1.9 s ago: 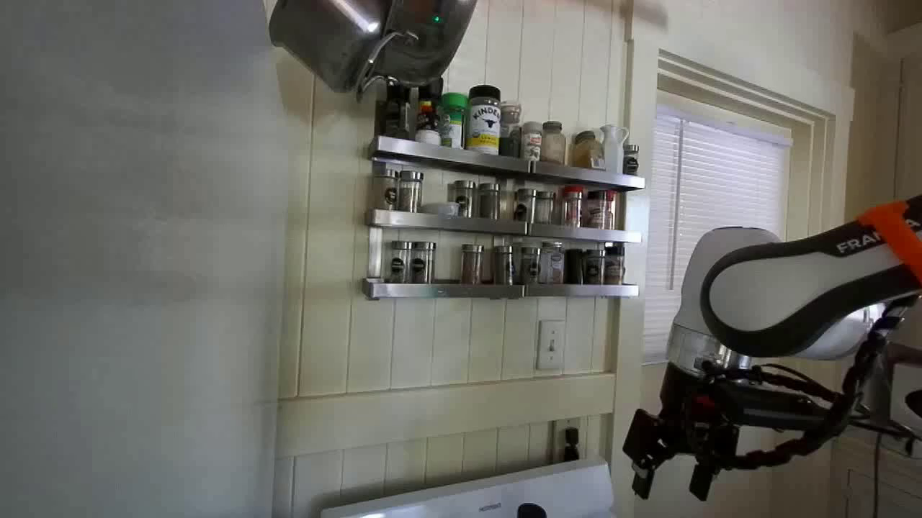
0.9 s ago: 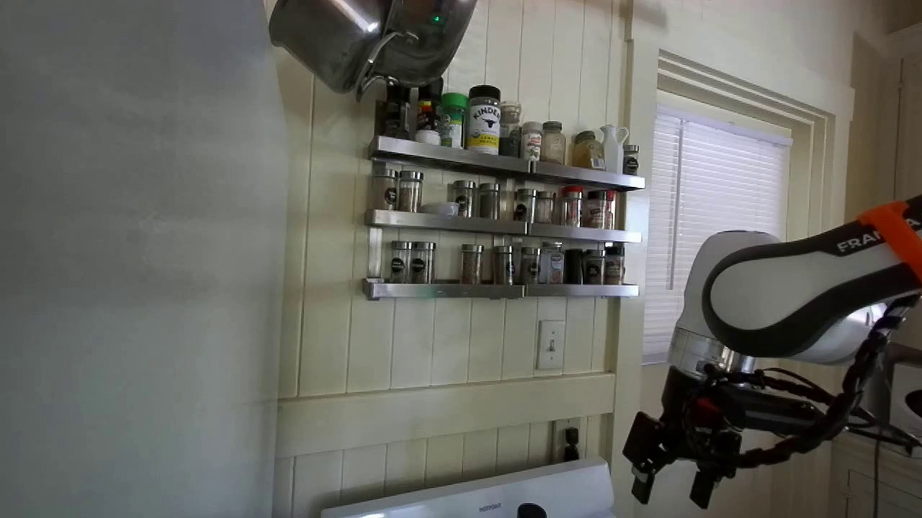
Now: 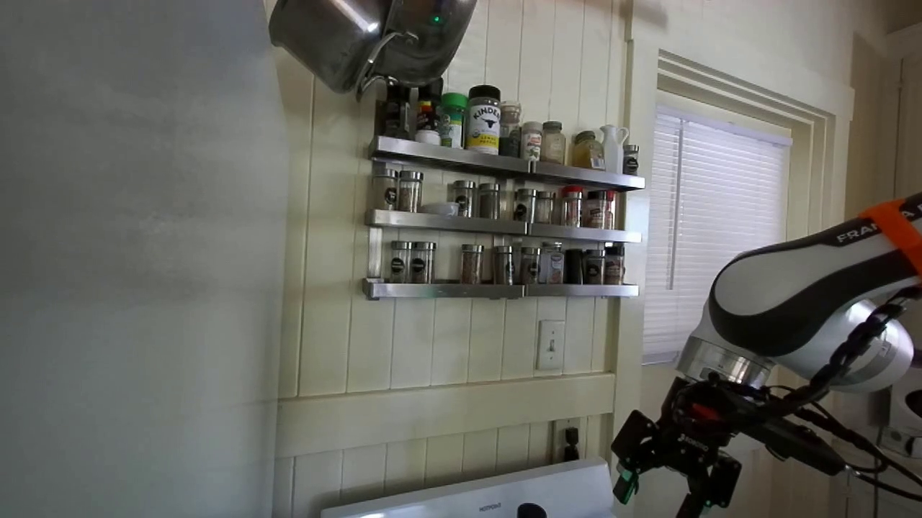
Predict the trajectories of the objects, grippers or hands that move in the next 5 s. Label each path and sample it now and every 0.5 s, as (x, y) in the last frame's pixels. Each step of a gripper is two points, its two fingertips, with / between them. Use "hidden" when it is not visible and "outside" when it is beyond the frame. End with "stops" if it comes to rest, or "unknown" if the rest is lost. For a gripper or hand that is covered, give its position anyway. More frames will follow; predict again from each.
gripper: outside/(621, 502) outside/(635, 513) outside outside outside outside outside outside outside outside outside

